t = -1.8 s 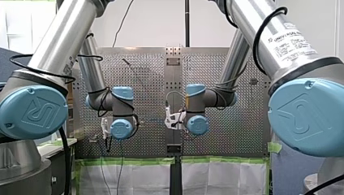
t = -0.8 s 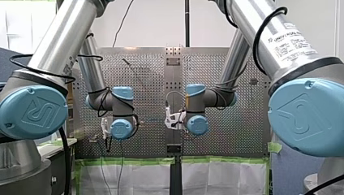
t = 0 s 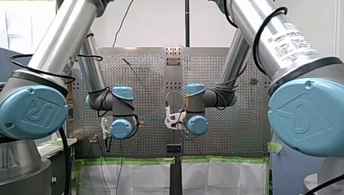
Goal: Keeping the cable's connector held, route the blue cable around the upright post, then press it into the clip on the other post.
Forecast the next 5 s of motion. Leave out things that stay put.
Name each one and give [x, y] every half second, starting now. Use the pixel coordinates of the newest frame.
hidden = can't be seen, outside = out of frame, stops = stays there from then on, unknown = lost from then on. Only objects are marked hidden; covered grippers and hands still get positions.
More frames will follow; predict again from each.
blue cable: [123, 148] [123, 148] [123, 148] [123, 148] [123, 149] [122, 152] [121, 154] [121, 154] [122, 149] [122, 142] [121, 136]
robot's left gripper: [135, 119] [135, 119] [135, 119] [135, 119] [135, 122] [134, 127] [134, 127] [134, 127] [136, 122] [131, 112] [129, 95]
robot's right gripper: [184, 115] [184, 115] [184, 115] [184, 115] [185, 117] [187, 126] [187, 126] [187, 126] [185, 118] [175, 96] [171, 87]

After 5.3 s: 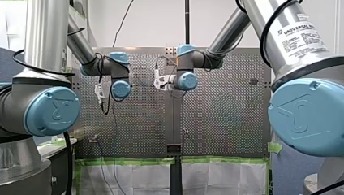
blue cable: [119, 131] [117, 123] [115, 115] [115, 109] [113, 107] [111, 107] [111, 108] [111, 110] [113, 113] [118, 117] [124, 121]
robot's left gripper: [123, 84] [122, 68] [120, 48] [121, 40] [118, 39] [114, 45] [108, 56] [115, 61] [122, 67] [124, 68] [124, 69]
robot's right gripper: [169, 82] [165, 67] [162, 55] [161, 44] [159, 47] [160, 48] [160, 53] [161, 58] [163, 65] [164, 72] [163, 83]

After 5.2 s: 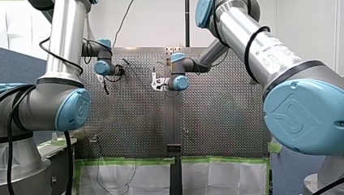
blue cable: [126, 122] [128, 123] [130, 123] [132, 121] [133, 119] [134, 116] [135, 115] stops
robot's right gripper: [163, 85] [166, 94] [170, 106] [173, 124] [175, 140] [181, 158] [189, 174] [194, 177] [197, 181] [200, 169] [201, 157]

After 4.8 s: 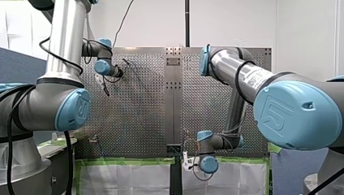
robot's left gripper: [122, 72] [120, 73] [119, 75] [117, 77] [115, 80] [119, 81] [118, 87] [116, 90] [111, 92] [113, 84] [118, 78]
robot's right gripper: [200, 161] [202, 152] [204, 144] stops

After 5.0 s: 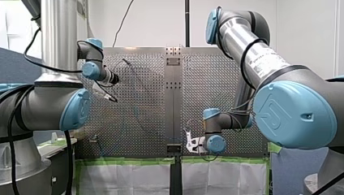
robot's left gripper: [118, 78] [119, 68] [115, 63] [109, 52] [104, 41] [110, 43] [125, 50] [126, 47] [118, 48] [117, 48] [121, 48]

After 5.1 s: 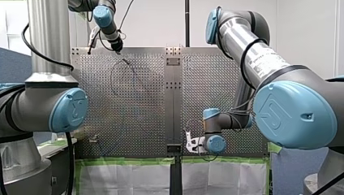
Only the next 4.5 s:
robot's left gripper: [121, 48] [124, 48] [125, 47] [121, 47] [121, 47] [118, 48] [117, 48] [118, 48] [130, 51] [139, 55]

